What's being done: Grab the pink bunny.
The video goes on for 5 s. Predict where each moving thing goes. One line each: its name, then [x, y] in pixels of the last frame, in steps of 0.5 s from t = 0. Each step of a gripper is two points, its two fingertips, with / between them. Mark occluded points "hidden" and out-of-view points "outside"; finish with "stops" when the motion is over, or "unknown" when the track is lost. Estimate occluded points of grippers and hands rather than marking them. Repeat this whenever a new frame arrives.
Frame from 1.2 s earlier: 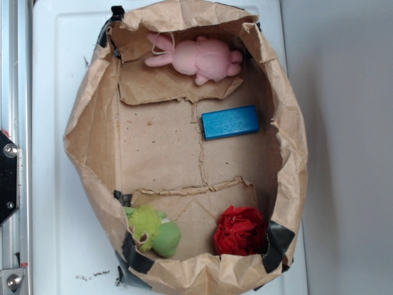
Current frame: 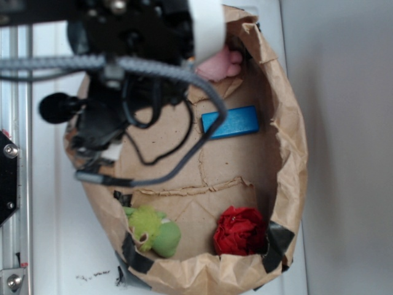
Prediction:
black robot gripper: [109, 156]/[150, 71] [123, 149]/[164, 69] [128, 147]/[170, 69] [145, 141]/[190, 67] [165, 136]/[213, 65] [175, 130]/[223, 62] [179, 124]/[224, 58] [185, 120]/[229, 53] [192, 115]/[234, 49] [196, 109]/[234, 47] [198, 104]/[235, 46]

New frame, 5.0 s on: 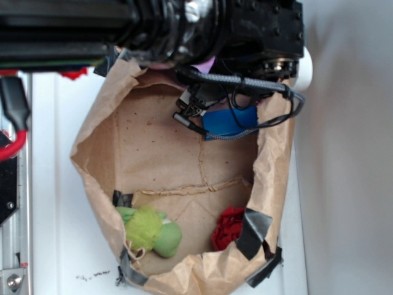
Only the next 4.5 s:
pink plush bunny: [199, 60] [199, 60] [199, 60] hidden hidden hidden hidden hidden [176, 68] [179, 121]
black robot gripper: [198, 104]/[235, 46] [198, 103]/[234, 46] [200, 101]/[234, 47] [204, 93]/[230, 49] [209, 84]/[225, 50] [204, 81]/[220, 50] [198, 79]/[215, 45] [192, 77]/[211, 39] [192, 98]/[211, 57] [200, 155]/[216, 109]

